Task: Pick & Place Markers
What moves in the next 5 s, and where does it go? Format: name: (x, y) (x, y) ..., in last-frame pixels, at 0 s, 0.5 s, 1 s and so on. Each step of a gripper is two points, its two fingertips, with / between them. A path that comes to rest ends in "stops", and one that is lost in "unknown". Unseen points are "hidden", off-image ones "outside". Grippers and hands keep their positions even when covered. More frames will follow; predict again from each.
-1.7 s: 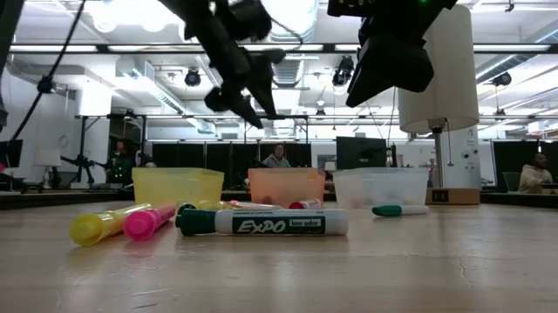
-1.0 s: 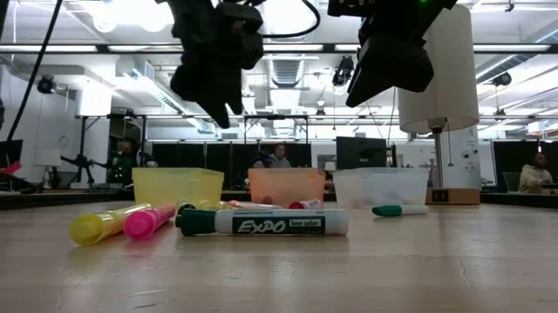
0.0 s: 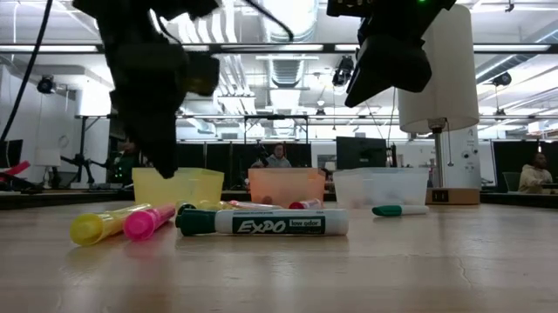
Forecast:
robot's left gripper: (168, 168)/(171, 161) (149, 134)/(150, 116) (138, 153)/(142, 137) (141, 151)/(145, 135) (159, 135)/(154, 121) (185, 92)/(182, 77) (185, 98)/(183, 83) (188, 97)/(185, 85) (178, 96)/(168, 80) (179, 105)/(168, 84) (143, 144)/(113, 128)
robot's right gripper: (349, 105)/(350, 95) (341, 102)/(343, 92) (340, 102)/(342, 92) (342, 102)/(342, 92) (337, 110)/(338, 100) (337, 100)/(338, 91) (340, 111)/(340, 103) (317, 106)/(317, 99) (317, 118)/(318, 113) (327, 128)/(326, 125) (330, 126)/(329, 124)

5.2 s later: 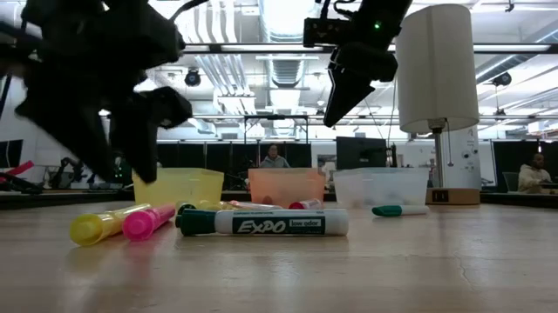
yellow highlighter: (110, 223) (112, 223) (126, 218) (154, 120) (209, 98) (256, 87) (274, 118) (289, 147) (289, 167) hidden hidden
pink highlighter: (150, 221) (155, 221) (191, 217) (183, 217) stops
orange highlighter: (247, 210) (247, 210) (261, 210) (282, 210) (286, 210) stops
green Expo marker: (262, 222) (262, 222) (316, 221) stops
slim red-capped marker: (256, 207) (256, 207) (269, 207) (288, 207) (294, 207) (298, 207) stops
red Expo marker: (305, 207) (305, 207) (305, 207) (316, 207) (321, 207) (326, 207) stops
robot's left gripper: (143, 168)/(105, 163) (130, 220)/(84, 225) (119, 215)/(110, 214) (162, 110)/(158, 104) (230, 80)/(232, 76) (261, 75)/(264, 71) (277, 99)/(280, 95) (292, 144)/(295, 141) (288, 164)/(293, 161) (286, 165)/(296, 158) (287, 143)/(296, 135)
robot's right gripper: (328, 125)/(327, 123) (325, 124)/(325, 122) (325, 124)/(325, 122) (333, 124)/(332, 122) (334, 119)/(333, 118) (338, 113)/(335, 112) stops

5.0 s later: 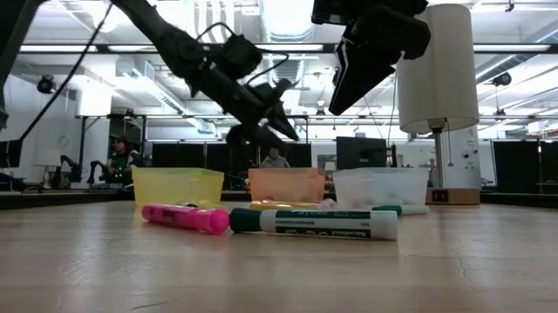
pink highlighter: (185, 217) (185, 217) (185, 217) (185, 217) (185, 217) (184, 217) (184, 217) (204, 197) (240, 156) (269, 143) (271, 135)
green Expo marker: (314, 223) (314, 223) (314, 223) (314, 223) (314, 223) (314, 223) (319, 222) (329, 219) (334, 218) stops
robot's left gripper: (287, 143)/(296, 135) (266, 116)/(273, 105) (253, 95)/(257, 79) (198, 120)/(187, 102) (192, 150)/(177, 135) (174, 177)/(155, 170) (174, 217)/(154, 216) (176, 204)/(172, 202) (230, 146)/(228, 140) (264, 136)/(264, 134) (263, 132)/(265, 133)
robot's right gripper: (336, 113)/(333, 112) (337, 116)/(335, 114) (338, 117)/(335, 115) (338, 117)/(335, 115) (337, 117)/(335, 116) (335, 116)/(332, 114) (334, 116)/(332, 115) (334, 116)/(332, 115) (335, 110)/(332, 108) (340, 90)/(336, 91) (341, 91)/(337, 91)

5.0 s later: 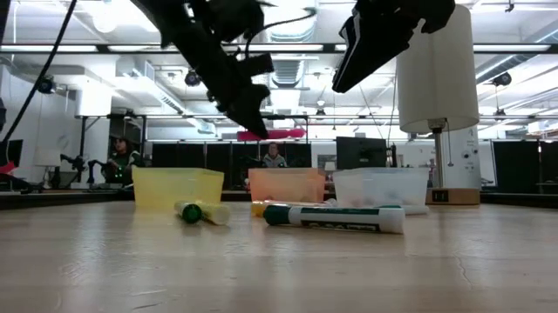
pink highlighter: (271, 135) (276, 145) (280, 156) (285, 167) hidden hidden hidden hidden hidden hidden hidden
robot's left gripper: (263, 132)/(265, 133) (270, 132)/(274, 130) (278, 157)/(282, 155) (289, 168)/(293, 166) (287, 168)/(295, 164) (287, 165)/(296, 160) (277, 151)/(280, 148) (248, 163)/(244, 159) (236, 174)/(231, 170) (237, 172)/(228, 171) (231, 180)/(218, 183)
robot's right gripper: (341, 91)/(337, 91) (340, 90)/(336, 90) (339, 90)/(335, 90) (335, 87)/(331, 88) (335, 87)/(331, 88) (336, 88)/(332, 88) (336, 89)/(332, 89) (339, 89)/(333, 88) (339, 88)/(332, 87) (334, 85)/(327, 83) (333, 85)/(327, 83)

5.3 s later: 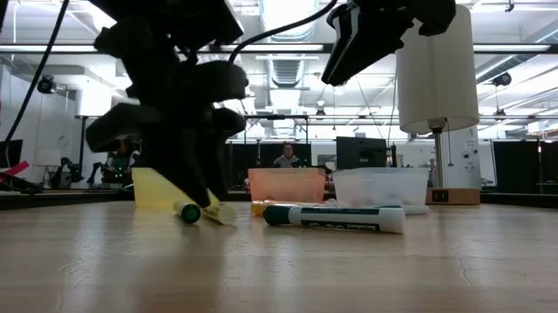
pale yellow highlighter: (216, 212) (216, 212) (215, 212) (218, 192) (239, 143) (267, 121) (281, 141) hidden hidden hidden hidden
green-capped white marker: (187, 212) (174, 213) (161, 213) (95, 214) (33, 214) (4, 212) hidden hidden (0, 210) stops
robot's left gripper: (223, 191)/(208, 196) (231, 205)/(217, 212) (231, 209)/(220, 214) (230, 206)/(227, 207) (255, 131)/(254, 133) (272, 119)/(275, 118) (290, 129)/(293, 127) (288, 158)/(292, 155) (286, 158)/(295, 151) (289, 122)/(297, 112) (240, 68)/(244, 53)
robot's right gripper: (332, 84)/(326, 83) (328, 80)/(322, 79) (328, 80)/(322, 79) (328, 80)/(322, 79) (327, 79)/(321, 79) (324, 73)/(319, 73) (324, 73)/(319, 73) (324, 73)/(319, 73) (324, 73)/(318, 73) (325, 74)/(320, 74) (321, 71)/(316, 72)

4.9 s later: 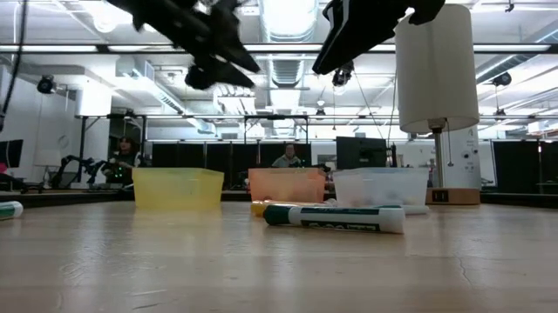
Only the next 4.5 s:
orange highlighter: (290, 210) (290, 210) (290, 210) (290, 210) (290, 210) (290, 210) (290, 210) (292, 210) (282, 210) (270, 194)
slim red-capped marker: (298, 207) (298, 207) (298, 207) (298, 207) (298, 207) (298, 207) (298, 207) (301, 207) (305, 207) (314, 206)
red Expo marker: (329, 207) (329, 207) (329, 207) (329, 207) (329, 207) (329, 207) (329, 207) (330, 207) (341, 207) (364, 207)
robot's left gripper: (253, 80)/(258, 67) (201, 38)/(201, 18) (208, 45)/(205, 23) (238, 81)/(233, 66) (265, 131)/(259, 124) (281, 168)/(271, 171) (274, 192)/(262, 198) (273, 203)/(261, 209) (268, 206)/(261, 208) (253, 198)/(250, 198)

